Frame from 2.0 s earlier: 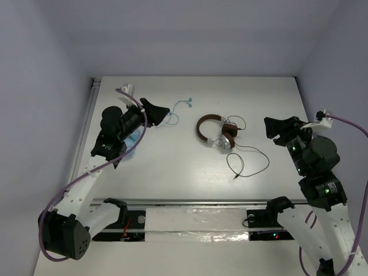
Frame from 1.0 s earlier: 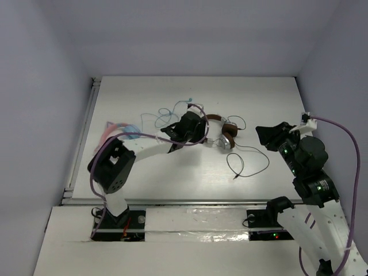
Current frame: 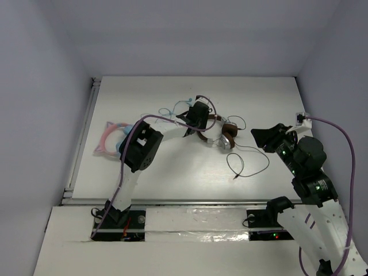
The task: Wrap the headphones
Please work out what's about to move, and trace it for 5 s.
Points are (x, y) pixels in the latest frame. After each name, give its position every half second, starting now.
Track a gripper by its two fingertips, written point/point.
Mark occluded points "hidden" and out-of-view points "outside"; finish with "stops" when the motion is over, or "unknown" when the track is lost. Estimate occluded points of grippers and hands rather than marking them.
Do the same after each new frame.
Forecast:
brown and silver headphones with black cable: (219, 132) (218, 133) (201, 98) (194, 84) (198, 81) (201, 76) (201, 68) (189, 71) (201, 86) (201, 111) (198, 139)
robot's left gripper: (195, 125)/(202, 126) (198, 125)/(200, 125) (172, 84)/(174, 84) (169, 69)/(171, 69) (175, 64)/(177, 65) (180, 59)/(182, 59) (181, 53)/(182, 54) (170, 77)/(171, 76) (175, 89)/(176, 88) (178, 106)/(180, 106) (179, 125)/(181, 126)
robot's right gripper: (251, 129)/(256, 130) (251, 132)/(251, 132) (235, 128)/(242, 129) (222, 124)/(233, 124) (221, 125)/(231, 126) (216, 128)/(224, 129) (210, 131)/(210, 131) (208, 143)/(208, 143) (193, 159)/(193, 159) (203, 151)/(203, 151) (219, 142)/(219, 142)

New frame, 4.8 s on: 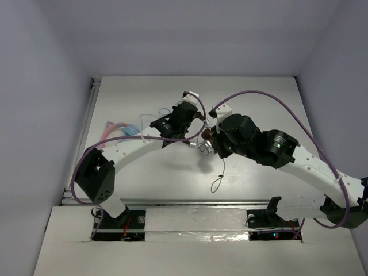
brown and silver headphones with black cable: (200, 133) (197, 148) (193, 147) (191, 136) (192, 124) (196, 109) (197, 92) (198, 76) (197, 71) (198, 101) (197, 142)
robot's left gripper: (179, 120)/(181, 121) (180, 128)/(181, 129) (178, 127)/(180, 128) (178, 120)/(179, 121) (177, 105)/(179, 106) (182, 93)/(184, 94) (182, 81)/(184, 82) (177, 64)/(178, 64) (172, 66)/(174, 66) (176, 91)/(178, 91) (174, 131)/(176, 131)
robot's right gripper: (213, 144)/(213, 144) (229, 132)/(229, 132) (232, 129)/(232, 129) (226, 131)/(226, 131) (211, 136)/(211, 136) (190, 137)/(195, 135) (187, 137)/(191, 135) (195, 146)/(198, 145) (193, 160)/(193, 160) (189, 165)/(189, 165) (197, 151)/(197, 151)

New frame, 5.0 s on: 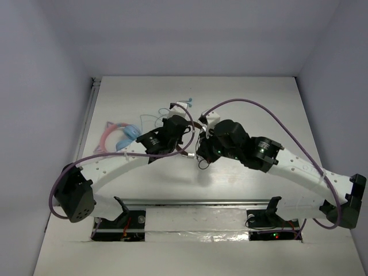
brown and silver headphones with black cable: (197, 142) (192, 162) (194, 162) (198, 153) (200, 136) (201, 133) (201, 134) (201, 136) (200, 137) (207, 120) (205, 100)
robot's left gripper: (174, 131)/(176, 131) (173, 147)/(175, 147) (176, 145)/(178, 146) (183, 135)/(185, 136) (186, 115)/(188, 116) (187, 117)/(189, 117) (188, 116)/(189, 117) (186, 119)/(187, 120) (185, 120)/(187, 121) (190, 111)/(191, 111) (184, 80)/(186, 80)
robot's right gripper: (197, 151)/(197, 151) (211, 145)/(211, 145) (217, 144)/(223, 142) (210, 150)/(216, 149) (211, 143)/(221, 140) (221, 130)/(230, 127) (217, 122)/(227, 120) (217, 116)/(225, 113) (212, 118)/(217, 116) (212, 122)/(212, 122) (212, 141)/(213, 141)

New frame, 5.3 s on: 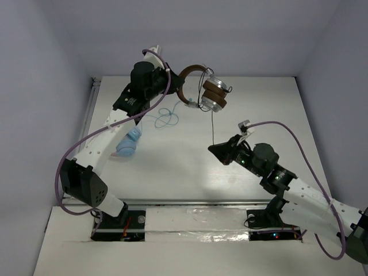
brown and silver headphones with black cable: (203, 89) (202, 112) (205, 138) (205, 146) (205, 149) (203, 153) (203, 157) (204, 163) (209, 157) (223, 136) (230, 131)
robot's left gripper: (181, 80)/(183, 79) (181, 109)/(183, 109) (180, 135)/(182, 135) (181, 140)/(183, 140) (182, 143)/(184, 143) (183, 147)/(185, 148) (183, 148)/(184, 149) (185, 151)/(187, 151) (189, 149)/(190, 149) (204, 125)/(206, 126) (213, 124)/(214, 125)
robot's right gripper: (208, 148)/(208, 148) (198, 155)/(199, 155) (201, 146)/(201, 146) (203, 135)/(204, 135) (209, 127)/(209, 127) (208, 131)/(208, 131) (208, 132)/(209, 131) (210, 131)/(214, 130) (220, 116)/(239, 118) (253, 119)/(270, 126) (249, 125)/(265, 131)

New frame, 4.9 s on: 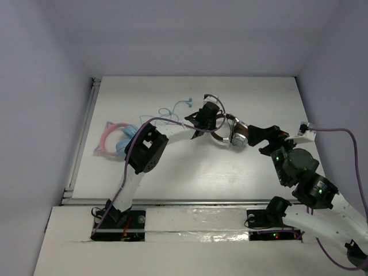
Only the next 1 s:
robot's left gripper: (212, 123)/(213, 124) (205, 122)/(219, 124) (183, 91)/(207, 92)
robot's right gripper: (251, 124)/(267, 131) (245, 126)/(262, 131) (276, 123)/(289, 129)

